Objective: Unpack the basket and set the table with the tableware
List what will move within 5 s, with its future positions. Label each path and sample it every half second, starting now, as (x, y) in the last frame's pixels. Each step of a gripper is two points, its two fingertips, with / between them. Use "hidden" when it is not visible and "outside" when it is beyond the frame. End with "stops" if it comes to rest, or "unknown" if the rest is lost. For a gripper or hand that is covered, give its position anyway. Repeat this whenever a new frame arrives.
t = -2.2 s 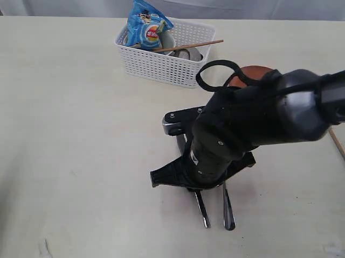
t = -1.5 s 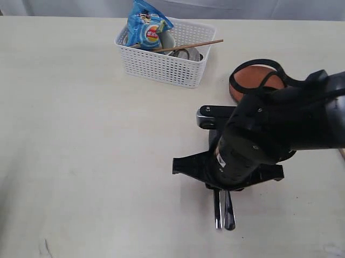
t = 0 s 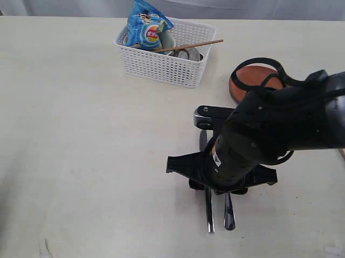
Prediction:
blue chip bag: (147, 27) (147, 27) (147, 27) (147, 27) (147, 28) (145, 29) (145, 28) (159, 21) (178, 13) (238, 48) (263, 75)
robot's right gripper: (195, 187)/(221, 190) (179, 156)/(203, 157) (156, 62)/(179, 62) (122, 13)/(159, 20) (119, 35)/(151, 39) (127, 36)/(157, 39) (144, 39)/(144, 39) (149, 1)/(150, 1) (174, 12)/(174, 11) (256, 46)/(256, 46) (264, 78)/(264, 78)

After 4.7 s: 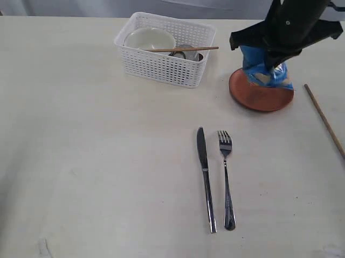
blue chip bag: (266, 67) (260, 79) (253, 82) stops
white plastic basket: (165, 52) (165, 52) (165, 52) (165, 52) (165, 52) (164, 53) (144, 66) (128, 80) stops
white bowl: (150, 44) (150, 44) (150, 44) (150, 44) (150, 44) (149, 45) (131, 57) (115, 72) stops
wooden chopstick: (177, 50) (177, 50) (177, 50) (177, 50) (177, 50) (174, 51) (153, 69) (137, 87) stops
shiny metal cup: (184, 56) (184, 56) (184, 56) (184, 56) (184, 56) (184, 59) (167, 73) (152, 88) stops
dark wooden spoon: (178, 54) (178, 54) (178, 54) (178, 54) (178, 54) (177, 55) (159, 67) (143, 79) stops
robot's right gripper: (268, 69)/(268, 69) (259, 80)/(265, 80) (232, 49)/(258, 49) (160, 54)/(182, 48) (156, 68)/(174, 57) (161, 73)/(177, 62) (144, 81)/(145, 80) (122, 95)/(131, 83) (121, 100)/(139, 78) (113, 63)/(137, 43) (126, 66)/(153, 47)

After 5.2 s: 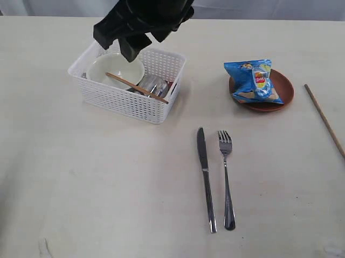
white bowl: (115, 73) (115, 73) (115, 73) (115, 73) (115, 73) (114, 73) (114, 72) (113, 67) (124, 34) (145, 16) (203, 50)
wooden chopstick: (137, 88) (137, 88) (137, 88) (137, 88) (137, 88) (137, 88) (136, 88) (133, 86) (62, 139) hidden hidden
shiny metal cup: (151, 88) (151, 88) (151, 88) (151, 88) (151, 88) (151, 88) (152, 88) (153, 89) (144, 87) (134, 81) (120, 75)
robot's right gripper: (125, 58)/(155, 39) (141, 42)/(174, 26) (142, 20)/(177, 12) (132, 20)/(162, 24) (122, 59)/(147, 60) (125, 71)/(148, 71) (132, 75)/(143, 74) (133, 60)/(136, 60) (147, 25)/(149, 24) (164, 1)/(167, 1) (227, 10)/(230, 10)

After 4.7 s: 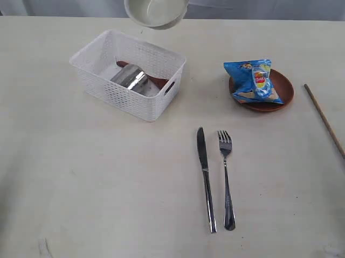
white bowl: (156, 4) (233, 81) (282, 142) (287, 167) (288, 170) stops
shiny metal cup: (129, 80) (114, 72) (105, 69) stops
robot's right gripper: outside (285, 33)/(288, 33) (309, 152)/(312, 152) (321, 165)/(324, 166) (304, 161)/(336, 166) (305, 107)/(338, 111) (336, 48)/outside (334, 42)/outside (334, 43)/outside (333, 45)/outside (308, 63)/(340, 65)

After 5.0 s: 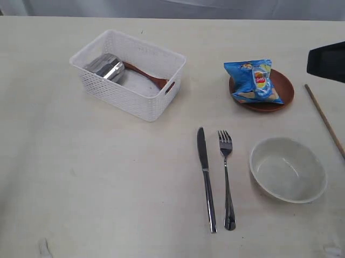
wooden chopstick: hidden hidden hidden hidden hidden hidden hidden hidden (1, 173) (22, 140) (36, 114)
robot's right gripper: (308, 63)/(340, 65) (294, 73)/(325, 70) (292, 75)/(323, 71) (289, 77)/(318, 72) (283, 75)/(312, 69) stops

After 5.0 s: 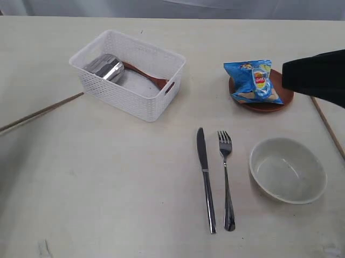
wooden chopstick: (36, 114) (38, 117) (38, 117) (38, 116) (34, 119) (68, 126) (164, 130) (274, 168) (290, 173) (285, 174) (279, 175)
robot's left gripper: outside outside (7, 117)/(18, 133) (14, 126)/(19, 135) (12, 138)/(13, 139) outside (138, 128)/(139, 127) (298, 188)/(301, 187) (308, 184)/(310, 183) (298, 184)/(300, 184) (286, 186)/(313, 182)
robot's right gripper: (282, 76)/(310, 68) (279, 94)/(305, 85) (279, 94)/(305, 85) (277, 88)/(304, 80) (277, 86)/(303, 79) (278, 99)/(305, 90) (325, 113)/outside (333, 96)/outside (334, 99)/outside (335, 101)/outside (335, 107)/outside

